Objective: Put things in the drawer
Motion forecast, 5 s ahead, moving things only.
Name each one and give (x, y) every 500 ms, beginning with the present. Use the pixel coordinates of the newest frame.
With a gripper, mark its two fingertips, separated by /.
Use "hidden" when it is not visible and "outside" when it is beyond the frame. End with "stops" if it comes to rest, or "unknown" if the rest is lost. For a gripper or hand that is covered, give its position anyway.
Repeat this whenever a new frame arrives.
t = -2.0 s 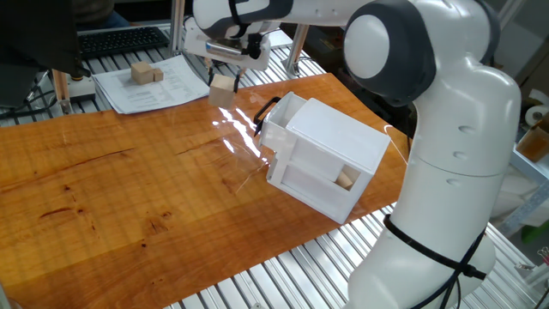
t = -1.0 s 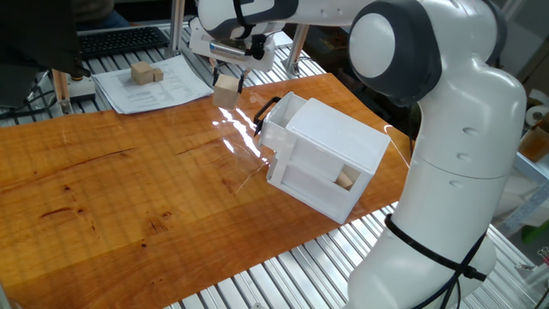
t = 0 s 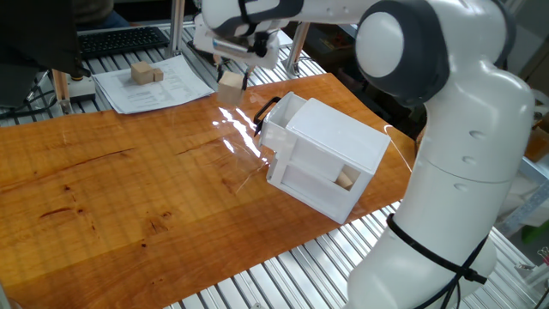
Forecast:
wooden cube: (231, 88) (248, 86) (264, 85) (274, 90) (280, 93) (282, 93) (282, 93) (282, 94) (284, 94) (287, 97) (291, 98)
gripper: (241, 89)/(222, 83) (255, 86)/(236, 80) (273, 84)/(253, 79) (285, 90)/(264, 85) (292, 91)/(271, 86) (294, 92)/(274, 87) (294, 93)/(274, 87) (294, 93)/(274, 87) (296, 93)/(276, 88) (300, 98)/(280, 92) (302, 98)/(283, 92)

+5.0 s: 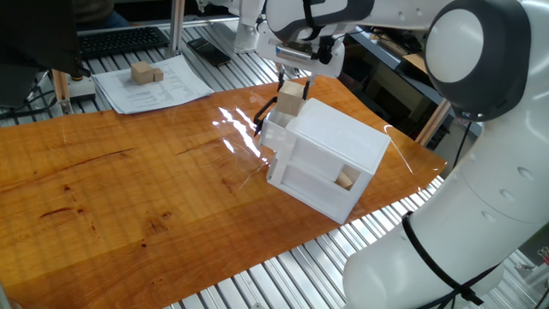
wooden cube: (291, 98) (292, 98) (291, 98) (290, 97) (292, 98) (291, 98) (290, 98) (288, 97) (287, 97) (286, 99) (285, 111)

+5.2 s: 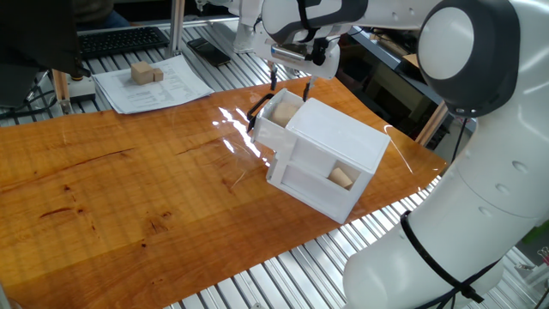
gripper: (299, 98)/(279, 92) (304, 100)/(274, 90) (306, 98)/(275, 89) (306, 98)/(275, 89) (306, 98)/(275, 89) (306, 98)/(275, 89) (294, 90)/(294, 90) (278, 88)/(278, 88) (262, 83)/(262, 83) (256, 82)/(256, 82) (249, 83)/(249, 83)

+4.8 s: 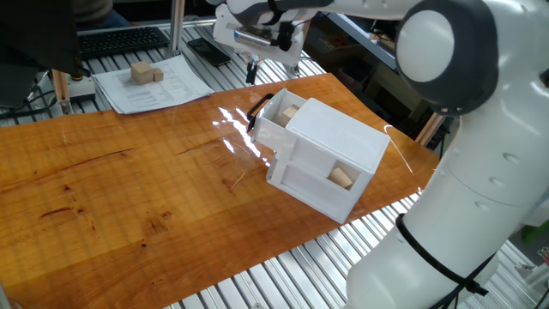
white drawer with black handle: (300, 136) (300, 136) (300, 136) (300, 136) (300, 136) (300, 136) (300, 136) (304, 137) (310, 141) (318, 145) (324, 149)
gripper: (251, 82)/(251, 82) (247, 85)/(247, 85) (245, 89)/(245, 89) (245, 95)/(245, 95) (246, 98)/(246, 98) (249, 103)/(249, 103) (256, 104)/(256, 104) (263, 109)/(263, 109) (269, 110)/(269, 110) (278, 115)/(278, 115) (283, 118)/(283, 118)

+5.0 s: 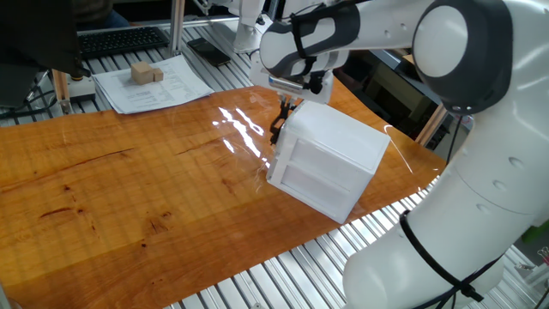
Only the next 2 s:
gripper: (283, 118)/(283, 118) (288, 121)/(288, 121) (289, 120)/(289, 120) (285, 107)/(285, 107) (283, 97)/(283, 97)

